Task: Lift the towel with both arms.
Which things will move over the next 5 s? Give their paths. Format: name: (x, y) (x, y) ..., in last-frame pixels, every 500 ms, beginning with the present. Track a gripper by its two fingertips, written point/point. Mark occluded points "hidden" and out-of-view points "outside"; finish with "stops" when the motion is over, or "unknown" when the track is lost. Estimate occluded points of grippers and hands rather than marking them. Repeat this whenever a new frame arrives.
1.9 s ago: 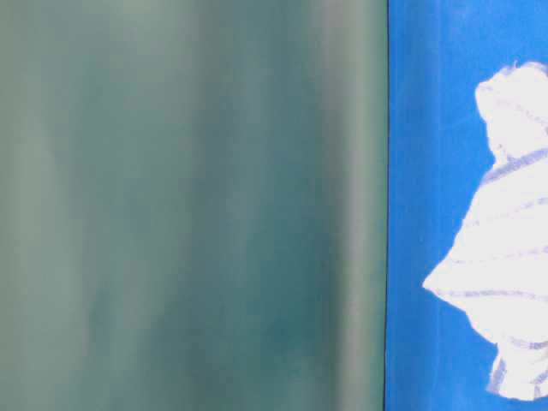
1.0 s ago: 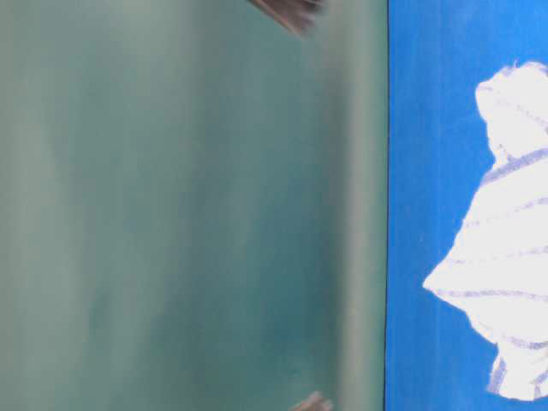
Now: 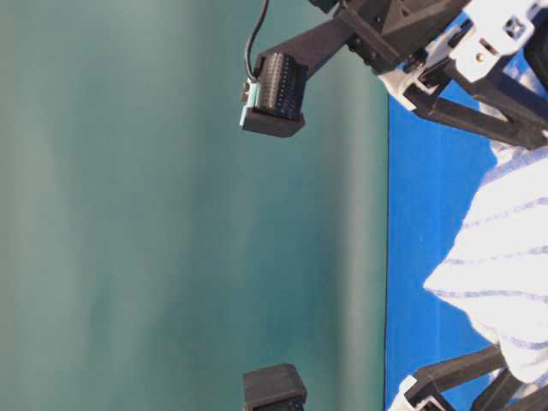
white towel with blue stripes: (509, 244) (476, 256) (416, 265) (251, 260) (120, 256) (168, 266) (424, 298) (492, 307) (492, 307) (492, 308) (449, 295)
left gripper: (522, 350)/(546, 384) (464, 367)/(480, 390) (379, 380)/(386, 394) (186, 381)/(193, 390) (33, 381)/(40, 387) (21, 382)/(32, 394) (59, 384)/(70, 394) (263, 408)/(272, 409) outside outside outside
right gripper: (539, 141)/(546, 122) (469, 133)/(477, 122) (375, 128)/(383, 124) (191, 134)/(199, 130) (44, 140)/(52, 134) (46, 140)/(58, 132) (54, 132)/(66, 126) (199, 157)/(208, 151) (403, 174)/(433, 174) (475, 183)/(506, 184) (443, 176)/(469, 175)

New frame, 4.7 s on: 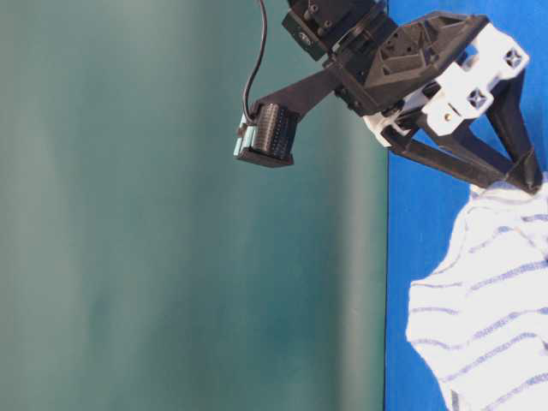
white towel with blue stripes: (492, 308) (417, 286) (342, 263) (226, 237) (112, 216) (126, 221) (362, 214) (498, 207) (498, 207) (492, 207) (458, 203)
left gripper: outside outside outside (151, 386)/(160, 392) (36, 358)/(45, 363) (11, 373)/(20, 382) (41, 352)/(50, 362) (180, 334)/(193, 352) (370, 336)/(390, 369) (512, 339)/(537, 381) (460, 346)/(479, 375)
right gripper: (505, 187)/(537, 187) (395, 167)/(418, 166) (285, 148)/(298, 144) (139, 119)/(148, 113) (11, 87)/(19, 82) (0, 78)/(5, 70) (21, 88)/(30, 80) (143, 102)/(160, 96) (321, 113)/(346, 108) (454, 123)/(484, 118) (404, 125)/(426, 120)

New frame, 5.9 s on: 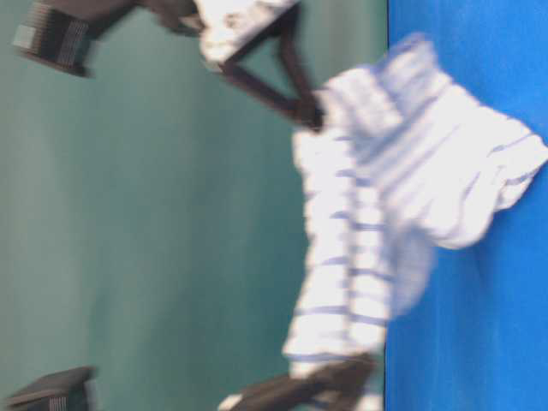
white towel with blue stripes: (398, 197) (286, 188) (173, 180) (60, 171) (300, 167) (492, 164) (492, 164) (492, 164) (490, 166) (483, 174) (434, 185)
left gripper: (366, 358)/(374, 366) outside outside outside outside (90, 314)/(99, 320) (293, 270)/(309, 276) (457, 246)/(490, 244) (511, 244)/(541, 246) (487, 258)/(503, 263) (411, 270)/(418, 277)
right gripper: (313, 128)/(321, 122) outside outside outside outside (68, 66)/(80, 60) (268, 42)/(285, 33) (418, 42)/(447, 32) (482, 46)/(516, 40) (455, 53)/(475, 47) (367, 61)/(376, 54)

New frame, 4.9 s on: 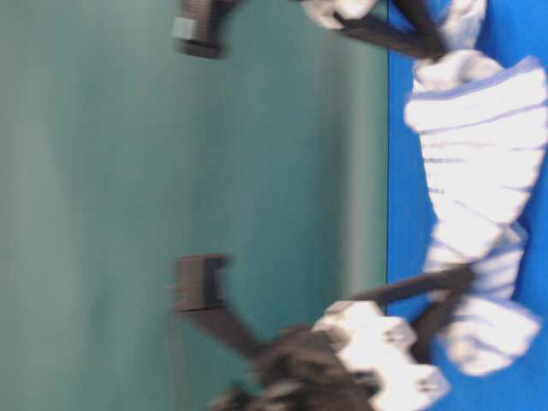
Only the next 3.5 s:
white towel with blue stripes: (478, 180) (277, 185) (105, 195) (53, 199) (288, 212) (353, 211) (416, 211) (467, 210)
left gripper: (467, 269)/(473, 276) (235, 276)/(241, 283) (32, 274)/(39, 282) outside outside outside outside (317, 288)/(330, 297)
right gripper: (433, 58)/(442, 53) (157, 65)/(167, 59) (9, 77)/(19, 69) outside outside outside outside (279, 79)/(289, 73)

